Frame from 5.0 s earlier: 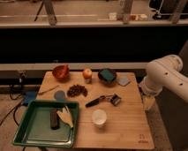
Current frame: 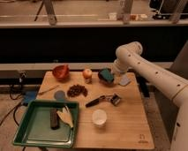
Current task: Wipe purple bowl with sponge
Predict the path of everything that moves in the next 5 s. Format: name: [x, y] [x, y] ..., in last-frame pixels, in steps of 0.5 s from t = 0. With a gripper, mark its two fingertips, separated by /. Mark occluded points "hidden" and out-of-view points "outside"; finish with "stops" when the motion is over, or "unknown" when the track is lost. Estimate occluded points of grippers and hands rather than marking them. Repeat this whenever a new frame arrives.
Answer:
robot's right gripper: [114, 83]/[111, 74] [113, 77]/[113, 76] [113, 78]/[112, 70] [112, 79]/[115, 64] [109, 79]/[113, 64] [107, 79]/[111, 65] [106, 78]/[110, 64] [106, 79]/[110, 65] [106, 78]/[109, 67] stops

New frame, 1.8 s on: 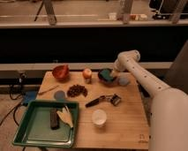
green and blue sponge: [107, 75] [107, 75] [107, 75] [107, 75] [107, 74] [107, 73] [106, 72] [106, 73] [106, 75] [107, 77] [107, 80]
dark purple bowl: [107, 77] [107, 77] [107, 77] [107, 77] [107, 76] [107, 75] [107, 74] [108, 75] [108, 76] [108, 78] [108, 80]
robot's right gripper: [110, 79]/[114, 64] [108, 79]/[112, 65] [107, 78]/[111, 65] [106, 79]/[110, 64] [106, 79]/[110, 65] [106, 77]/[109, 68] [106, 77]/[109, 68] [107, 78]/[110, 69] [107, 80]/[109, 72] [107, 83]/[109, 74] [108, 87]/[110, 78]

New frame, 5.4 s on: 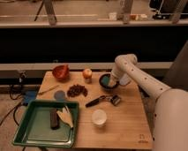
robot's right gripper: [108, 87]/[110, 78] [110, 83]/[111, 78] [110, 79]/[111, 79] [111, 79]/[111, 78] [111, 78]/[111, 77] [111, 76]/[111, 75] [109, 80]/[111, 71] [108, 85]/[110, 70] [107, 86]/[108, 72] [107, 85]/[108, 75] [108, 84]/[109, 77]

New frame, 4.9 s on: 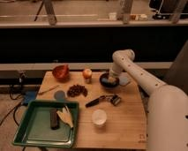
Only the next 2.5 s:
green and blue sponge: [109, 81] [109, 81] [109, 80] [109, 80] [110, 77] [110, 76]
robot's right gripper: [108, 84]/[109, 77] [108, 84]/[109, 77] [109, 82]/[109, 79] [109, 80]/[109, 79] [110, 77]/[110, 76] [110, 74]/[110, 74]

